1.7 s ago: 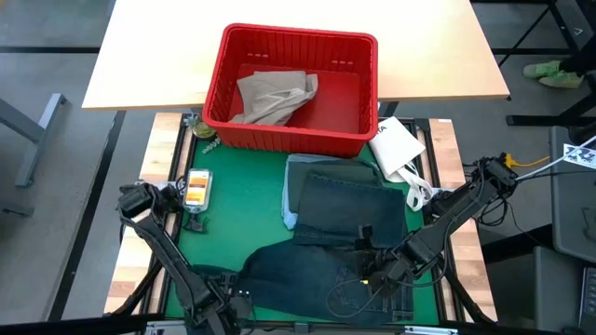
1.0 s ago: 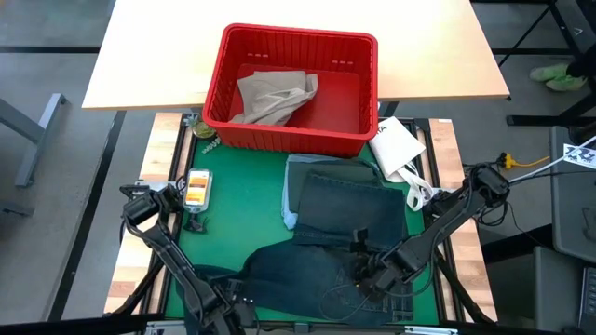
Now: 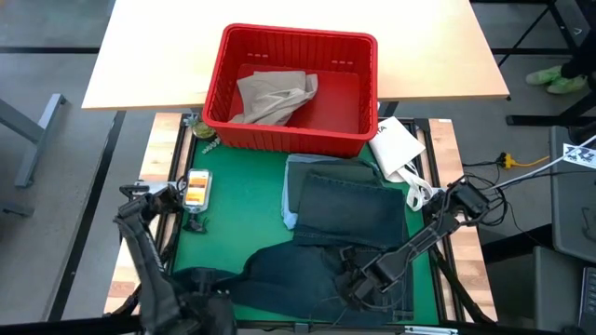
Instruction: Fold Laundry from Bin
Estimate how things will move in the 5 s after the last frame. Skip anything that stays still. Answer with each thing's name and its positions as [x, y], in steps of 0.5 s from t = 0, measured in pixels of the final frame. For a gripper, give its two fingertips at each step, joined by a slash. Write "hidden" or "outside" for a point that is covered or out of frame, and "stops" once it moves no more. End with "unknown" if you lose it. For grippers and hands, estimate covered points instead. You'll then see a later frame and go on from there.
left gripper: outside outside [227, 267]/[226, 271] [241, 258]/[240, 262] [245, 258]/[244, 262] [245, 258]/[244, 262] [245, 258]/[244, 262] [246, 258]/[245, 262] [245, 259]/[245, 267] [238, 271]/[238, 281] [231, 281]/[228, 292]
right gripper: [335, 280]/[337, 285] [335, 280]/[337, 285] [334, 283]/[336, 288] [329, 296]/[331, 301] [300, 271]/[303, 281] [261, 257]/[264, 267] [255, 257]/[257, 264] [248, 257]/[250, 262] [250, 257]/[252, 261] [274, 264]/[276, 268] [298, 281]/[300, 284]

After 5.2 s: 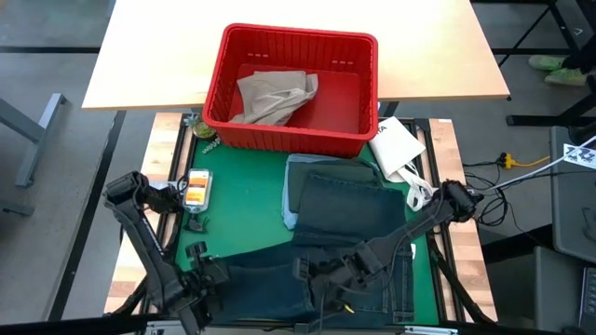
left gripper: [229, 284]/[224, 294] [233, 282]/[226, 291] [234, 275]/[228, 283] [234, 267]/[228, 275] [235, 263]/[230, 271] [238, 261]/[234, 266] [237, 262]/[234, 265] [237, 260]/[234, 264] [238, 259]/[235, 264] [233, 262]/[228, 272] [219, 275]/[214, 286]
right gripper: [305, 288]/[307, 292] [305, 288]/[307, 291] [305, 284]/[307, 288] [303, 284]/[305, 288] [302, 284]/[304, 288] [302, 284]/[304, 288] [301, 283]/[303, 287] [299, 282]/[301, 286] [300, 281]/[303, 286] [298, 278]/[302, 286] [287, 268]/[291, 277]

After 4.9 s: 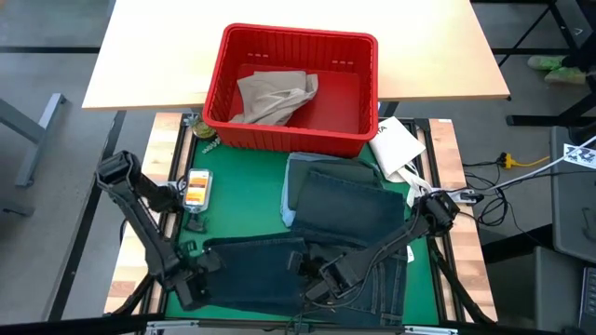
left gripper: [221, 273]/[216, 284] [212, 285]/[208, 296] [210, 294]/[206, 305] [209, 301]/[205, 307] [205, 310]/[202, 314] [210, 294]/[206, 300] [217, 277]/[212, 285] [223, 262]/[217, 271] [224, 260]/[218, 267] [225, 260]/[222, 264] [232, 250]/[229, 254]
right gripper: [294, 273]/[298, 282] [258, 251]/[263, 258] [241, 244]/[248, 250] [245, 245]/[250, 249] [247, 248]/[250, 252] [247, 262]/[252, 268] [253, 275]/[258, 281] [264, 284]/[267, 288] [267, 286]/[270, 289] [269, 286]/[272, 289] [273, 284]/[275, 288]

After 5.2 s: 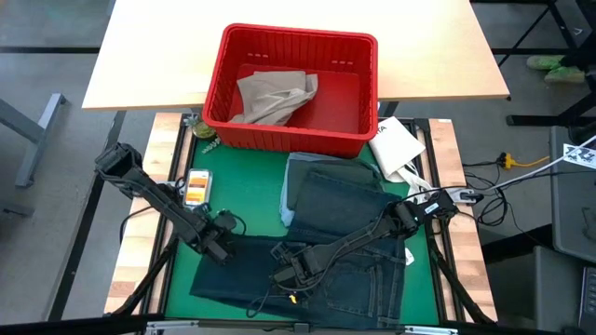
left gripper: [235, 246]/[232, 249] [230, 249]/[225, 256] [221, 265]/[216, 273] [213, 281]/[207, 290] [208, 298]/[204, 304] [204, 297]/[200, 304] [199, 280]/[195, 288] [197, 257]/[191, 265] [199, 251]/[193, 261] [201, 247]/[195, 257] [204, 246]/[198, 256]
right gripper: [274, 284]/[277, 288] [272, 284]/[275, 288] [267, 276]/[270, 280] [263, 268]/[265, 272] [260, 263]/[262, 267] [262, 263]/[264, 267] [269, 270]/[271, 274] [287, 283]/[289, 287] [299, 293]/[302, 297] stops

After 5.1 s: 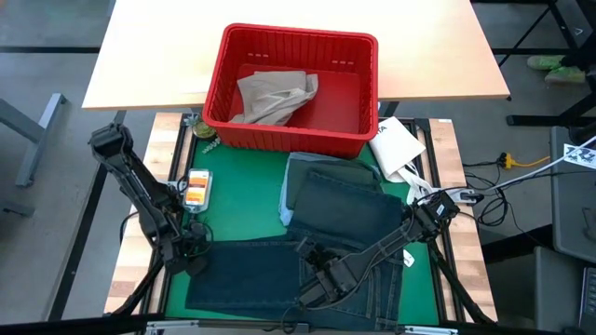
dark blue jeans: [299, 280] [299, 280] [299, 282] [300, 284] [307, 286] [321, 285] [335, 284] [342, 284] stops
left gripper: [205, 246]/[198, 256] [206, 251]/[203, 256] [205, 255]/[202, 260] [204, 260]/[201, 263] [219, 266]/[216, 269] [256, 262]/[254, 266] [302, 264]/[300, 268] [342, 272]/[340, 276] [362, 276]/[360, 280] [368, 276]/[366, 280] [368, 276]/[366, 281]
right gripper: [299, 293]/[302, 297] [299, 293]/[302, 297] [302, 294]/[304, 297] [304, 294]/[307, 298] [307, 294]/[310, 297] [317, 287]/[320, 291] [335, 265]/[337, 269] [342, 244]/[344, 249] stops

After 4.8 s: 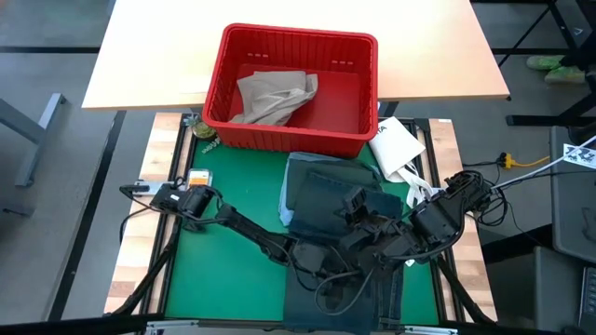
left gripper: [369, 276]/[367, 280] [368, 275]/[364, 282] [366, 274]/[362, 283] [350, 262]/[346, 273] [329, 247]/[327, 259] [277, 222]/[276, 234] [273, 245]/[272, 253] [271, 249]/[270, 256] stops
right gripper: [341, 243]/[343, 248] [341, 243]/[343, 248] [341, 243]/[343, 248] [357, 244]/[359, 249] [377, 246]/[379, 251] [388, 258]/[392, 263] [376, 294]/[381, 299] [369, 315]/[376, 319] [366, 323]/[374, 327] stops

